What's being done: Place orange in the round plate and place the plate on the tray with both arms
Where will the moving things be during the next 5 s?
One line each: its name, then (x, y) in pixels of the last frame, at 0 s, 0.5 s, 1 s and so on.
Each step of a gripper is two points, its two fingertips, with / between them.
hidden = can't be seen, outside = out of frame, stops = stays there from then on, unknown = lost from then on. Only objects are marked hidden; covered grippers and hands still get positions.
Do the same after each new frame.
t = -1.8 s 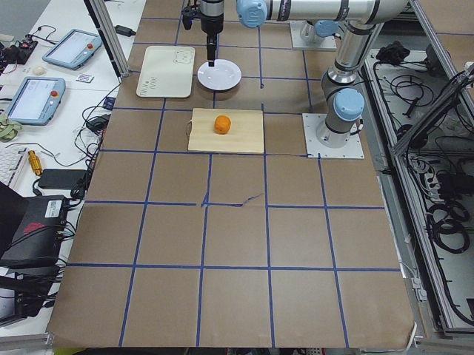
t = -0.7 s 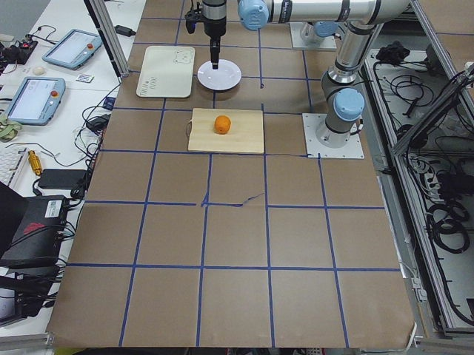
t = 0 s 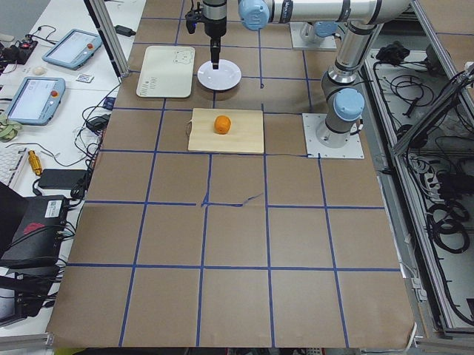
orange: (222, 124) (222, 124) (222, 124) (222, 124) (222, 124) (222, 124) (222, 124) (222, 124) (218, 118) (215, 106) (215, 88)
right gripper: (216, 70)/(216, 62) (215, 70)/(215, 63) (215, 71)/(215, 63) (217, 80)/(217, 72) (220, 97)/(220, 89) (223, 115)/(223, 106) (224, 125)/(224, 116) (224, 132)/(224, 122) (220, 128)/(221, 117) (217, 115)/(217, 105) (214, 94)/(214, 85)

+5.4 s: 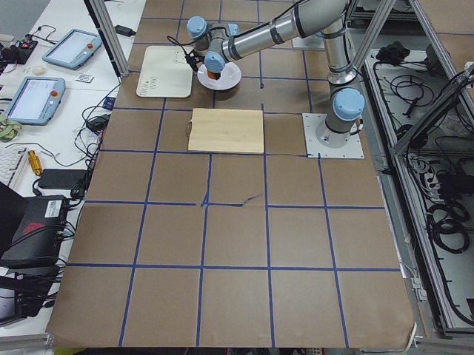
orange: (214, 72) (216, 74) (218, 77) (216, 75) (216, 73) (217, 74) (217, 74) (217, 75) (217, 76) (214, 75) (197, 69)
round white plate: (219, 75) (219, 75) (219, 75) (219, 75) (219, 75) (219, 75) (219, 75) (219, 75) (218, 75) (215, 74) (198, 65)
left gripper: outside outside outside (204, 21)/(204, 16) (208, 35)/(208, 29) (213, 56)/(213, 50) (216, 62)/(216, 57) (218, 63)/(218, 60) (218, 63)/(218, 61) (216, 63)/(216, 61) (200, 57)/(201, 55)
right gripper: (211, 77)/(213, 68) (207, 78)/(209, 69) (204, 79)/(205, 71) (198, 86)/(199, 77) (200, 87)/(201, 78) (206, 84)/(206, 76) (211, 81)/(212, 74) (216, 78)/(217, 71) stops

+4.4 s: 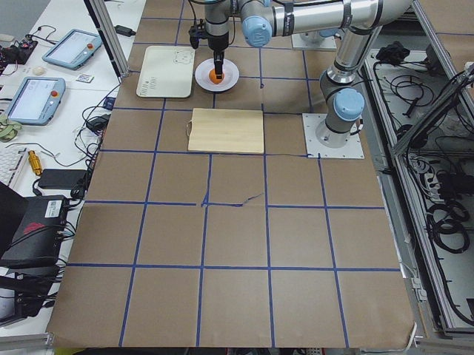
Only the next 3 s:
orange: (216, 76) (199, 70) (182, 64) (170, 68) (167, 69) (166, 66) (166, 64)
round white plate: (217, 75) (199, 66) (182, 59) (169, 63) stops
left gripper: (218, 64)/(218, 61) (202, 58)/(203, 55) (187, 53)/(187, 50) (174, 57)/(175, 54) (173, 55)/(174, 52) (177, 40)/(177, 35) (179, 32)/(179, 26)

